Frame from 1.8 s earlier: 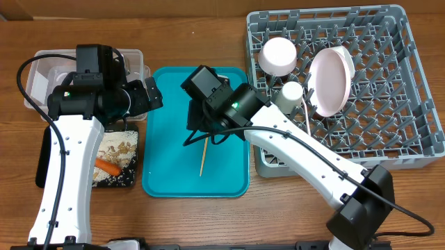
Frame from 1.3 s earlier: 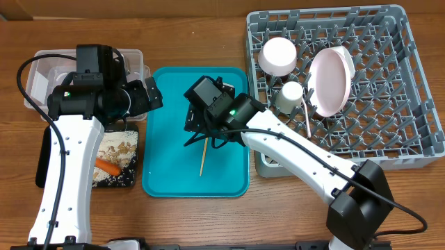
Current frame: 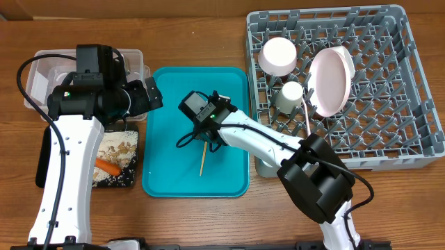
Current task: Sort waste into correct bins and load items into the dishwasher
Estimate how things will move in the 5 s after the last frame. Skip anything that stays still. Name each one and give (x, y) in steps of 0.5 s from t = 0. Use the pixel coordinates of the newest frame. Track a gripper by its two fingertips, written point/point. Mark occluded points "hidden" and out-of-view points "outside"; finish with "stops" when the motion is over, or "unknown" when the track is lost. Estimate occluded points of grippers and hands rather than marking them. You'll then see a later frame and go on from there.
wooden chopstick: (207, 138) (207, 138) (207, 138) (210, 139) (212, 139) (214, 139) (216, 140) (219, 139) (226, 135) (250, 114) (287, 103)
robot's right gripper: (204, 130)/(219, 132) (201, 130)/(214, 132) (206, 130)/(213, 131) (213, 130)/(217, 131) (216, 130)/(221, 131) (218, 130)/(221, 130) (220, 130)/(220, 130) (221, 131)/(221, 131) (222, 127)/(222, 127) (250, 102)/(250, 102) (306, 87)/(307, 87)

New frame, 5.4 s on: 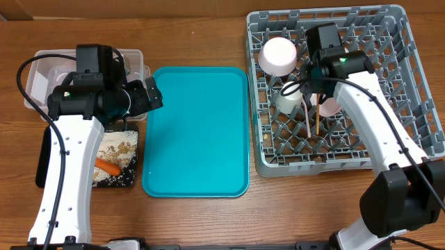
wooden chopstick: (318, 94) (313, 102) (309, 109) (304, 114) stops
robot's right gripper: (318, 82)/(318, 82) (310, 90)/(310, 90) (307, 99)/(307, 99) (305, 100)/(309, 99) (308, 94)/(314, 94) (292, 78)/(328, 79) (290, 78)/(326, 79) (290, 78)/(325, 79) (299, 71)/(337, 72) (352, 87)/(402, 87) (347, 134)/(391, 133)

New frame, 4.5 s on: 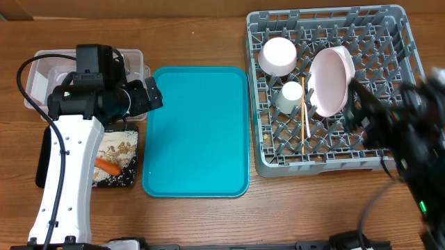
robot's right gripper: (352, 87)/(402, 87) (347, 134)/(391, 133) (326, 139)/(364, 132) (319, 138)/(354, 131) (318, 139)/(352, 137) (318, 140)/(352, 140) stops

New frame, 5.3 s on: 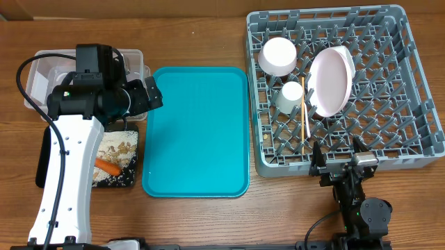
robot's left gripper: (126, 108)/(160, 95) (123, 107)/(158, 94) (98, 114)/(140, 104) (81, 159)/(128, 154) (101, 168)/(142, 164) (108, 144)/(147, 145) (114, 138)/(151, 141) (122, 141)/(157, 143) (117, 148)/(154, 147) stops

